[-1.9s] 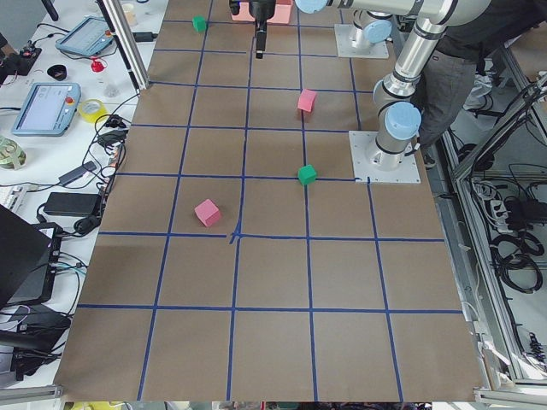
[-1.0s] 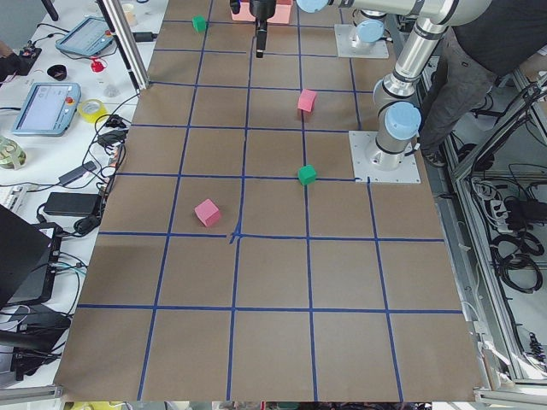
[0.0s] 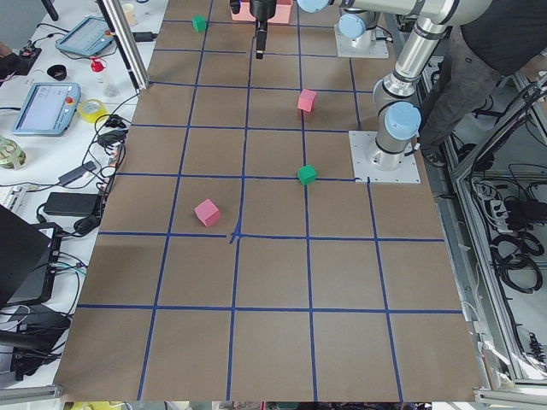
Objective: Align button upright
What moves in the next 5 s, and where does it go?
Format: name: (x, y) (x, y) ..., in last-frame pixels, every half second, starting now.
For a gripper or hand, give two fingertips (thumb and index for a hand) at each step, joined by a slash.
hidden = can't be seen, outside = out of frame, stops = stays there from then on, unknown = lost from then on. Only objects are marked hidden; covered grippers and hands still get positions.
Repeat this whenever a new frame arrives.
robot's right gripper: outside outside outside outside (259, 3)/outside (258, 7)/outside (257, 7)/outside (258, 8)/outside (260, 11)/(261, 2) stops

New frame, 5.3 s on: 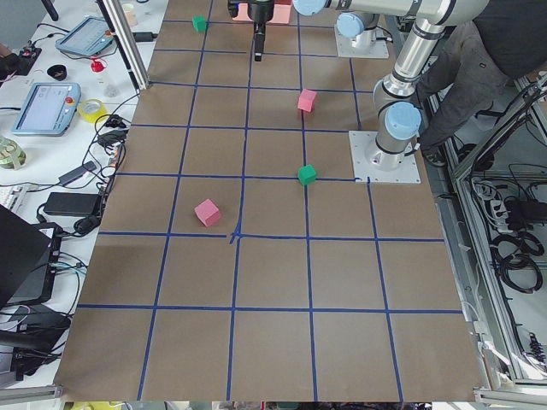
yellow-capped push button: hidden hidden hidden hidden hidden (250, 75) (251, 82) (251, 88) stops
human hand on the left: outside outside outside (530, 31)/(528, 37) (513, 61)/(510, 67) (489, 103)/(485, 109) (520, 180)/(517, 187) (545, 228)/(544, 237) outside outside outside
human hand on the right: outside outside outside (530, 24)/(539, 24) (517, 48)/(523, 52) (498, 81)/(500, 92) outside outside outside outside outside
robot's right gripper: (259, 3)/outside outside outside (245, 19)/(245, 14) (244, 51)/(244, 46) (246, 79)/(246, 74) (246, 88)/(246, 83) (246, 89)/(246, 84) (247, 89)/(247, 83) (245, 75)/(243, 63) (249, 15)/(249, 4)

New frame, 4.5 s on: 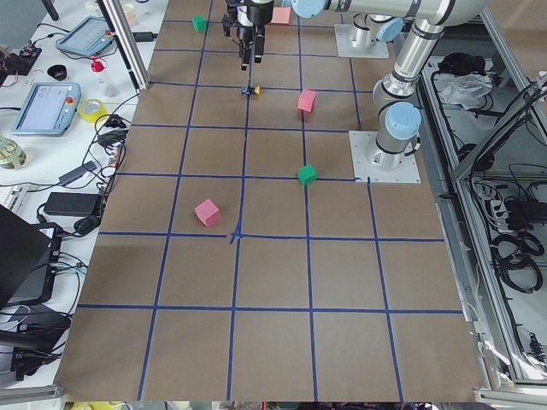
robot's left gripper: (258, 63)/(257, 46) (252, 62)/(252, 45) (247, 62)/(246, 44) (244, 73)/(243, 57) (241, 80)/(239, 64) (248, 89)/(246, 75) (252, 96)/(250, 82) (256, 100)/(255, 89) (255, 99)/(255, 89) stops
robot's right gripper: (245, 74)/(243, 62) (249, 13)/(249, 2) outside stops

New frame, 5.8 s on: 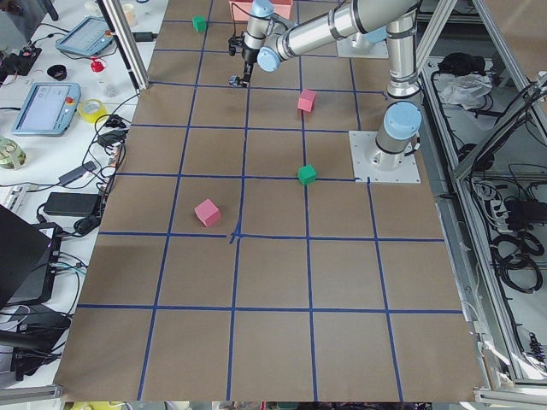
robot's left gripper: (245, 87)/(245, 81) (248, 78)/(244, 72) (246, 61)/(238, 58) (250, 60)/(242, 59) (251, 73)/(243, 72) (251, 76)/(242, 74) (253, 76)/(235, 73) (244, 56)/(224, 50) (251, 41)/(231, 31) (259, 51)/(246, 36) (245, 60)/(244, 42)

